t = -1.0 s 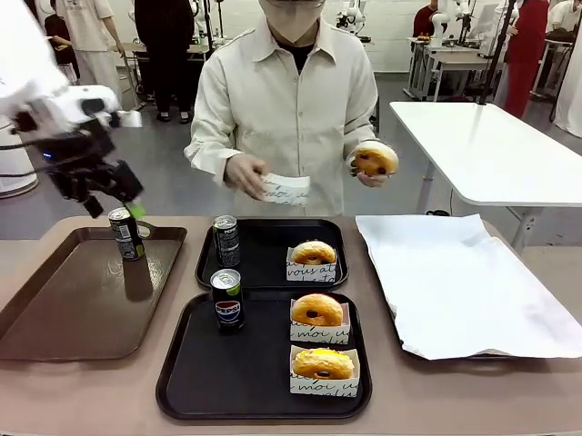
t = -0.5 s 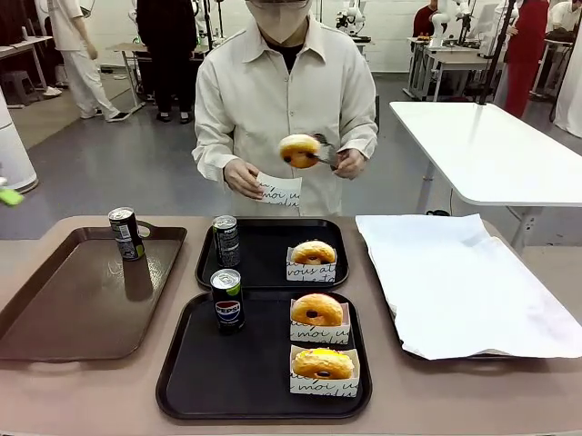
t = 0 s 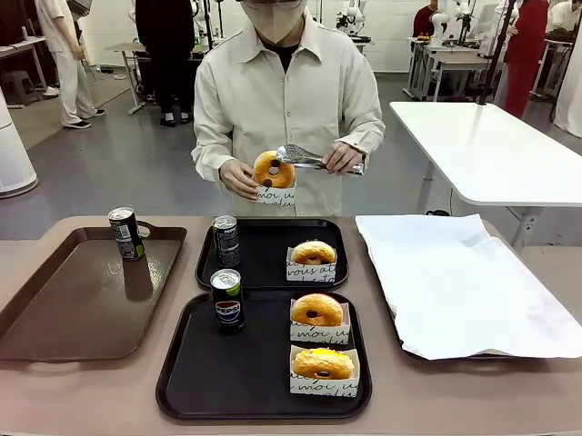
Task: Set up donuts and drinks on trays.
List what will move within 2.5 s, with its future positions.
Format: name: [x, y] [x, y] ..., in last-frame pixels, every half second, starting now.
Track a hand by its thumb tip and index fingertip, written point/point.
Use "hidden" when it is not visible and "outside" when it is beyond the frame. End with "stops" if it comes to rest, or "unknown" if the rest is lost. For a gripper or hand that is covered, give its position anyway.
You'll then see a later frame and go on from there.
glazed donut: [274, 171] [273, 178] [305, 214] [306, 228] stops
white printed paper box: [275, 193] [276, 190] [306, 226] [308, 237] stops
metal tongs: [318, 160] [318, 161] [367, 166] [365, 165] [354, 167] [343, 166]
hand on the left: [254, 173]/[259, 186] [254, 175]/[261, 186] [286, 211]/[294, 223] [275, 204]/[274, 213] outside outside
hand on the right: [325, 160]/[327, 168] [329, 158]/[329, 167] [358, 163]/[356, 176] [355, 162]/[354, 176] [345, 163]/[345, 179] [334, 162]/[334, 179]

